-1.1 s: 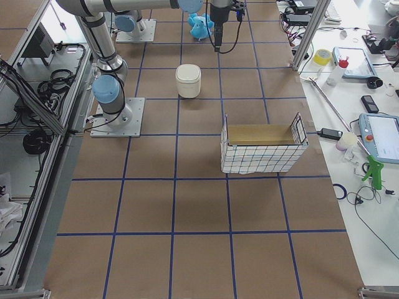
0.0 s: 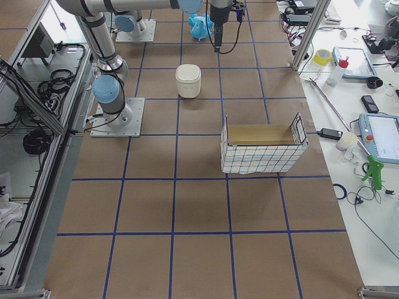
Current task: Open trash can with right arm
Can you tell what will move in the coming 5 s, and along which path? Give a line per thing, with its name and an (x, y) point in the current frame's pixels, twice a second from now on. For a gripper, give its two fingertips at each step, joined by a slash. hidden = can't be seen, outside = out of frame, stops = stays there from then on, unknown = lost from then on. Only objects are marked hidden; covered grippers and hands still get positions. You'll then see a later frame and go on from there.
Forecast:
black robot gripper: (216, 52)/(218, 52) (217, 53)/(219, 53) (218, 54)/(220, 54) (217, 54)/(219, 54) (215, 53)/(217, 53) (215, 53)/(216, 53) (213, 52)/(215, 52) (211, 51)/(213, 51) (206, 53)/(208, 53) (200, 58)/(202, 58) (195, 63)/(197, 63)

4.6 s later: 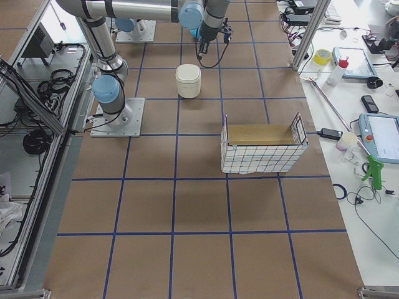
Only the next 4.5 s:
black robot gripper: (199, 59)/(201, 59) (194, 64)/(196, 64) (189, 69)/(191, 69) (185, 74)/(187, 74) (182, 76)/(184, 76) (181, 78)/(183, 78) (184, 77)/(186, 77) (192, 68)/(194, 68) (200, 59)/(202, 59) (211, 53)/(213, 53)

